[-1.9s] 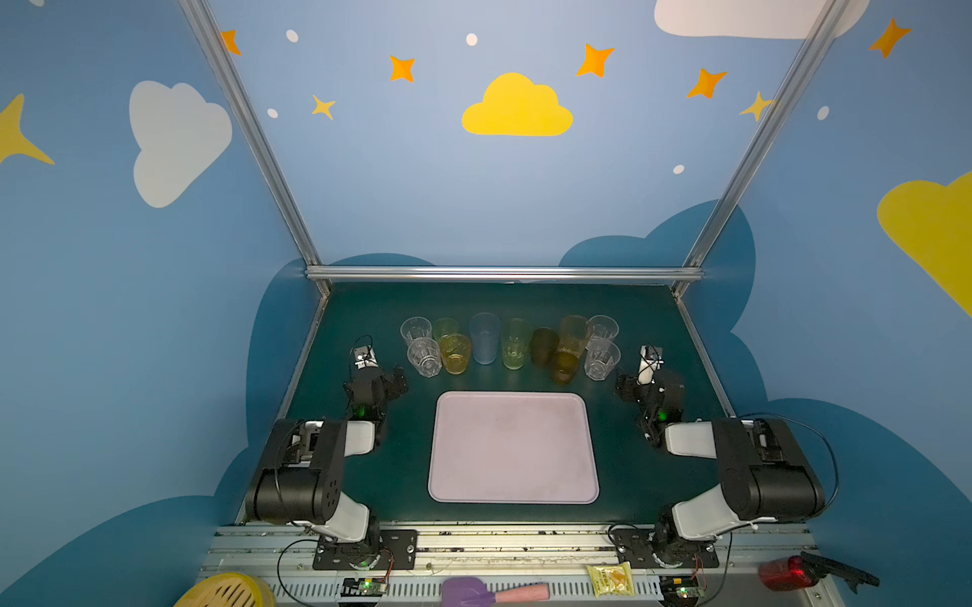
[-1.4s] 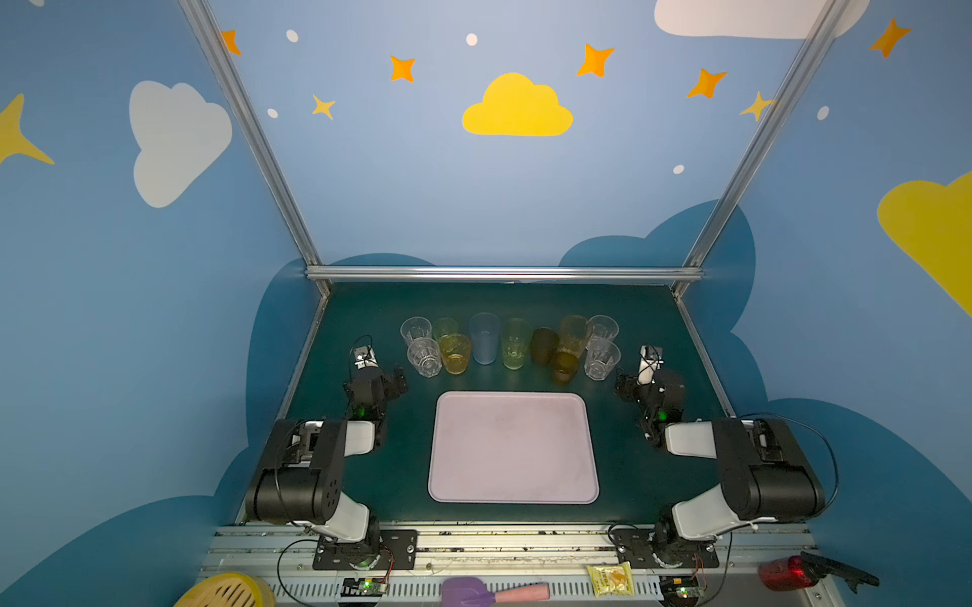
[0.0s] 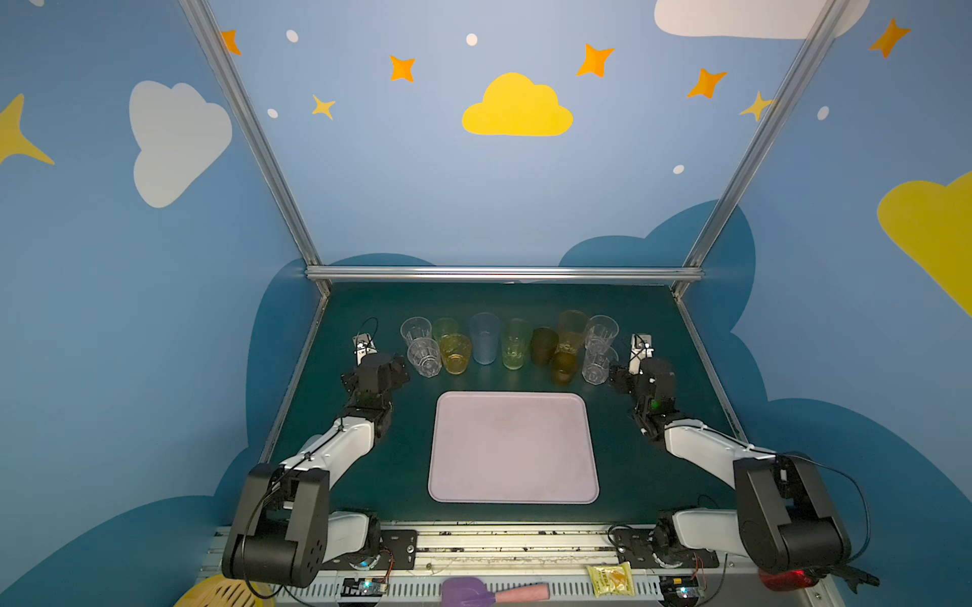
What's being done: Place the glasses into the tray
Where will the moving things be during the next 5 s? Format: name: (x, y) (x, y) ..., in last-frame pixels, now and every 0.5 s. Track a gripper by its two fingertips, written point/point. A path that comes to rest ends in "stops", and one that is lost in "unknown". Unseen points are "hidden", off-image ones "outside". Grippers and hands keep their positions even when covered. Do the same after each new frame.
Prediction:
robot's left gripper: (357, 367)/(395, 357) (358, 371)/(396, 362) (361, 368)/(399, 356) (377, 361)/(414, 344) (387, 355)/(416, 332) (384, 352)/(412, 330) (375, 350)/(403, 326) (387, 344)/(413, 319) (391, 349)/(418, 327) stops
robot's right gripper: (616, 359)/(649, 359) (623, 362)/(656, 366) (631, 354)/(664, 365) (618, 368)/(647, 381) (619, 373)/(650, 385) (617, 373)/(647, 385) (616, 373)/(646, 385) (613, 372)/(643, 385) (609, 361)/(633, 372) (615, 363)/(628, 369) (615, 361)/(625, 366)

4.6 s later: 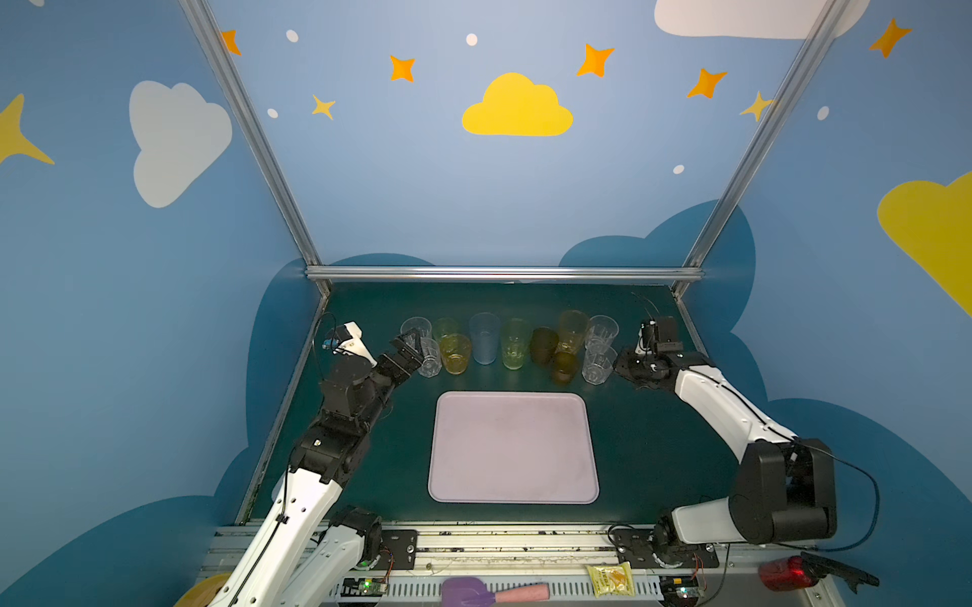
clear faceted glass: (598, 364) (598, 364) (597, 364) (598, 364) (601, 364) (608, 363) (606, 383) (597, 411) (592, 438) (586, 459) (582, 465)
robot's left gripper: (388, 351)/(417, 332) (394, 350)/(422, 331) (396, 351)/(424, 332) (397, 351)/(425, 333) (397, 351)/(425, 333) (392, 361)/(422, 343) (400, 383)/(431, 367) (413, 397)/(443, 383) stops
robot's right gripper: (616, 363)/(628, 369) (615, 360)/(624, 365) (614, 361)/(620, 365) (618, 362)/(621, 364) (622, 363)/(623, 364) (630, 364)/(630, 365) (629, 379)/(629, 379) (617, 407)/(617, 407) (612, 433)/(612, 433) (608, 454)/(608, 454) (605, 462)/(605, 462)

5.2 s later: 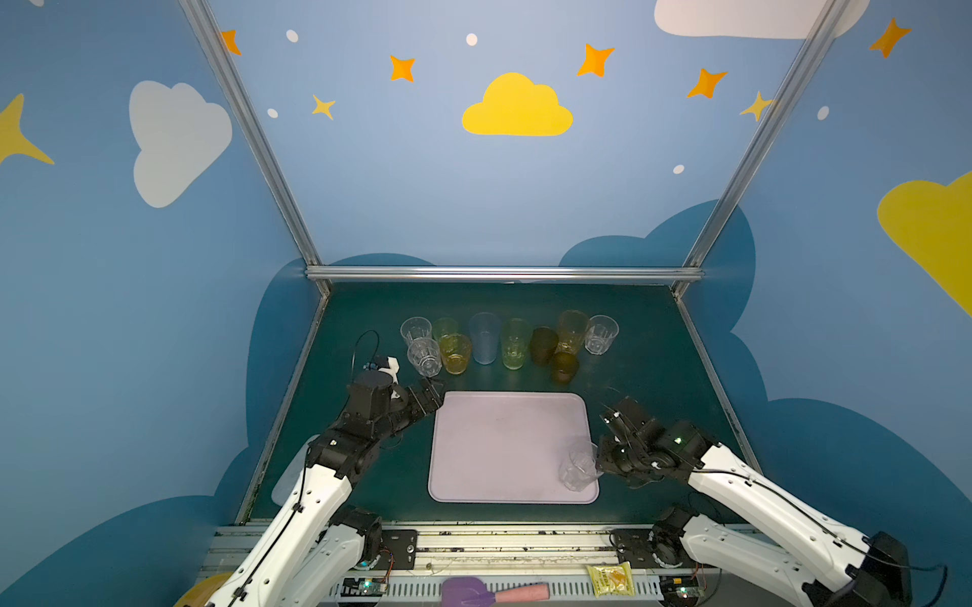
robot's left gripper: (417, 400)/(447, 385) (416, 400)/(446, 385) (405, 394)/(438, 378) (397, 380)/(431, 363) (394, 370)/(419, 359) (396, 365)/(411, 359) (401, 363)/(413, 359) (402, 364)/(410, 361) (405, 367)/(408, 366) stops
robot's right gripper: (603, 461)/(603, 461) (589, 456)/(609, 461) (581, 431)/(610, 439) (577, 412)/(604, 420) (576, 405)/(601, 412) stops

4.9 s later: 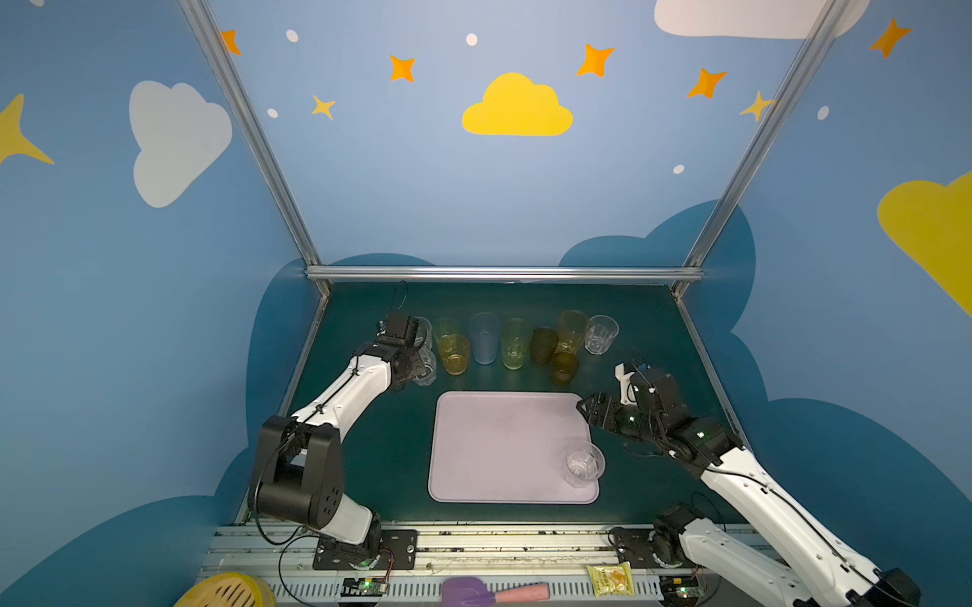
clear faceted glass: (421, 366) (430, 373) (453, 381) (477, 393) (519, 417) (527, 439) (532, 458) (535, 460) stops
robot's left gripper: (405, 370)/(405, 369) (413, 377)/(414, 377) (434, 383)/(435, 383) (460, 394)/(460, 394) (503, 412)/(503, 412) (512, 434)/(513, 434) (516, 446)/(516, 446) (519, 450)/(520, 450) (511, 452)/(529, 458) (509, 450)/(532, 459) (493, 415)/(531, 423)

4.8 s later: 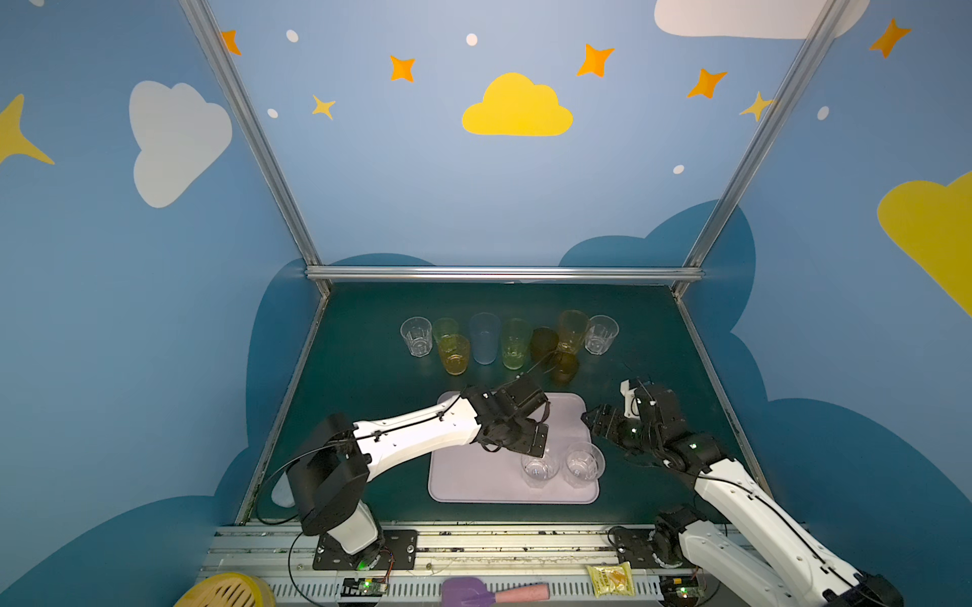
short amber glass: (563, 366) (563, 366) (563, 366) (563, 366) (563, 366) (563, 366) (563, 366) (562, 368) (576, 373) (592, 388) (596, 401)
robot's left gripper: (504, 433)/(542, 445) (467, 401)/(505, 402) (453, 395)/(490, 393) (453, 394)/(489, 391) (452, 395)/(489, 393) (452, 395)/(489, 392) (452, 395)/(488, 392) (452, 395)/(488, 392) (451, 395)/(488, 393) (468, 395)/(503, 394) (486, 394)/(517, 396)
robot's right gripper: (584, 416)/(607, 428) (577, 392)/(597, 403) (570, 363)/(582, 369) (571, 362)/(582, 368) (573, 369)/(579, 372) (575, 367)/(578, 369) (573, 370)/(577, 371) (574, 372)/(574, 372) (587, 368)/(587, 368) (609, 391)/(609, 391) (613, 401)/(613, 401)

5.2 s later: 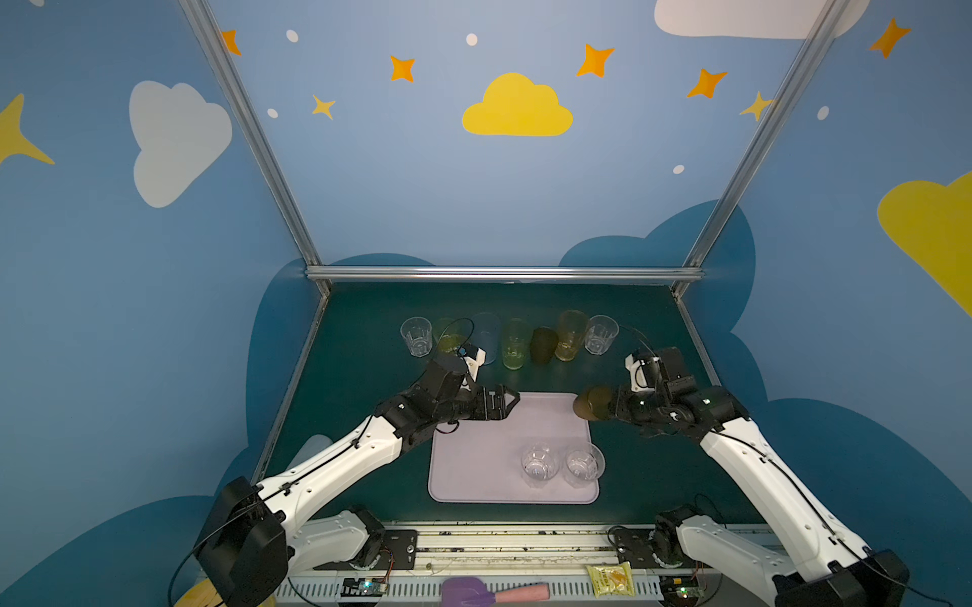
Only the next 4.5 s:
short amber glass: (594, 404) (588, 413) (584, 420) (582, 430) stops
robot's left gripper: (487, 396)/(519, 398) (488, 401)/(520, 403) (486, 400)/(518, 402) (482, 403)/(515, 404) (480, 402)/(513, 403) (475, 403)/(509, 402) (455, 386)/(490, 378) (406, 358)/(439, 338) (387, 356)/(410, 341) (390, 338)/(403, 329)
robot's right gripper: (609, 405)/(609, 405) (603, 414)/(603, 414) (599, 419)/(599, 419) (597, 430)/(597, 430) (595, 432)/(595, 432) (587, 430)/(601, 431) (582, 411)/(614, 414) (581, 376)/(611, 381) (575, 377)/(602, 381) (574, 379)/(599, 383)

